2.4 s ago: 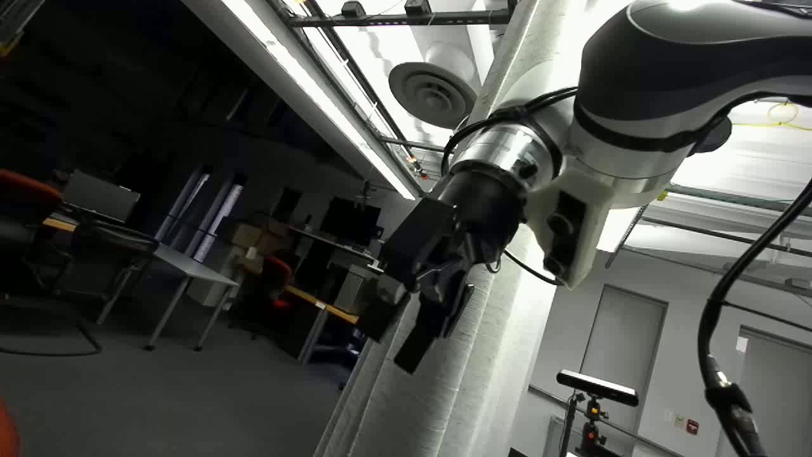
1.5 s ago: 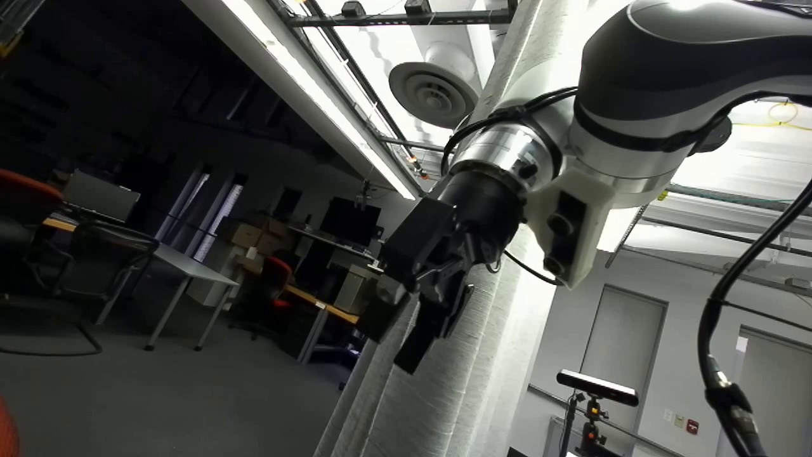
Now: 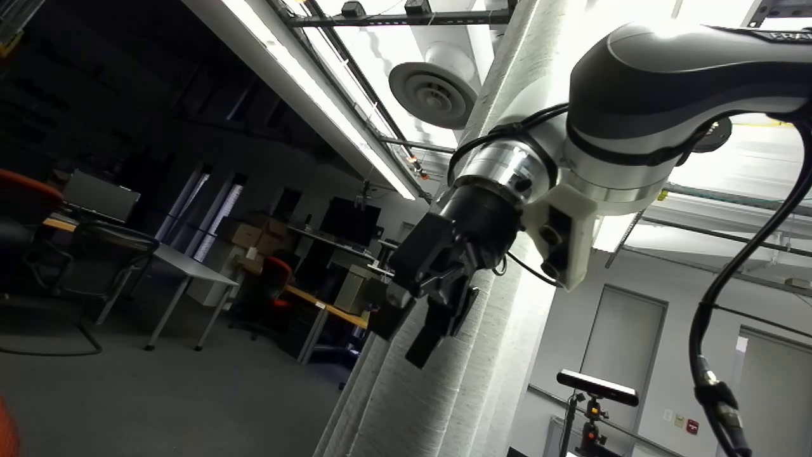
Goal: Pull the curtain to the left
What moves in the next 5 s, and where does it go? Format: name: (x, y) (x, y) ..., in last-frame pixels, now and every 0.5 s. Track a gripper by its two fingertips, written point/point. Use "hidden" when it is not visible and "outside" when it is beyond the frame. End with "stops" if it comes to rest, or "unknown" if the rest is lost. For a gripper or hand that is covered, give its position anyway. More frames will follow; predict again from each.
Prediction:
light grey curtain: (480, 249) (480, 249) (480, 249) (480, 249) (480, 249) (480, 249) (480, 249) (480, 249) (476, 247) (467, 246) (461, 246)
gripper: (412, 365)/(379, 340) (443, 350)/(414, 332) (472, 340)/(445, 327) (498, 346)/(473, 338) (514, 331)/(490, 323) (520, 303)/(495, 296) (498, 260)/(473, 252) (497, 224)/(471, 215) (485, 190)/(460, 179) (468, 164)/(443, 151) (448, 157)/(431, 148)

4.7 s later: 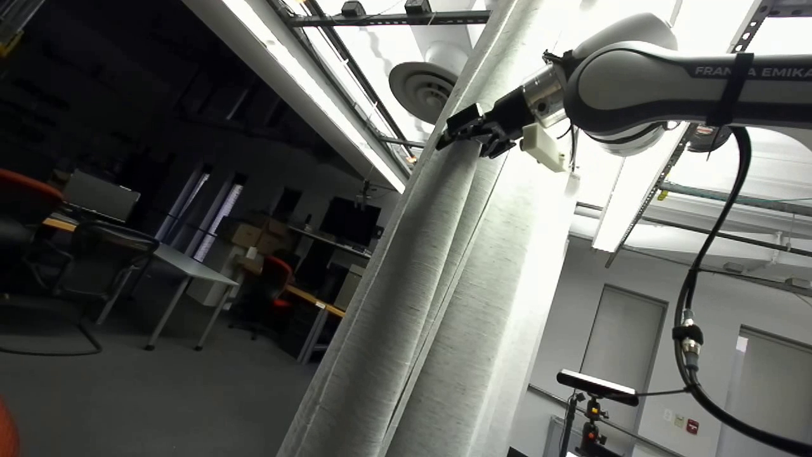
gripper: (462, 161)/(437, 148) (443, 154)/(431, 148) (433, 148)/(433, 148) stops

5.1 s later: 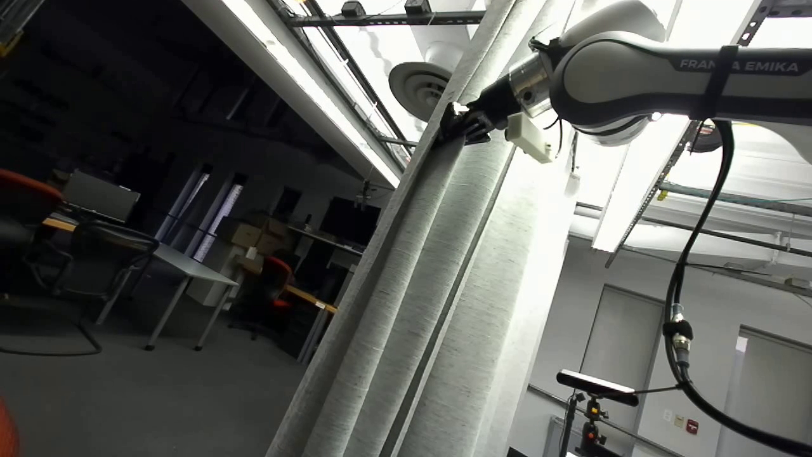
light grey curtain: (457, 246) (454, 246) (419, 249) (369, 254) (331, 254) (326, 248) (303, 240) (280, 221) stops
gripper: (432, 148)/(432, 147) (427, 147)/(426, 147) (378, 98)/(377, 98) (354, 28)/(354, 28) outside outside outside outside outside outside outside

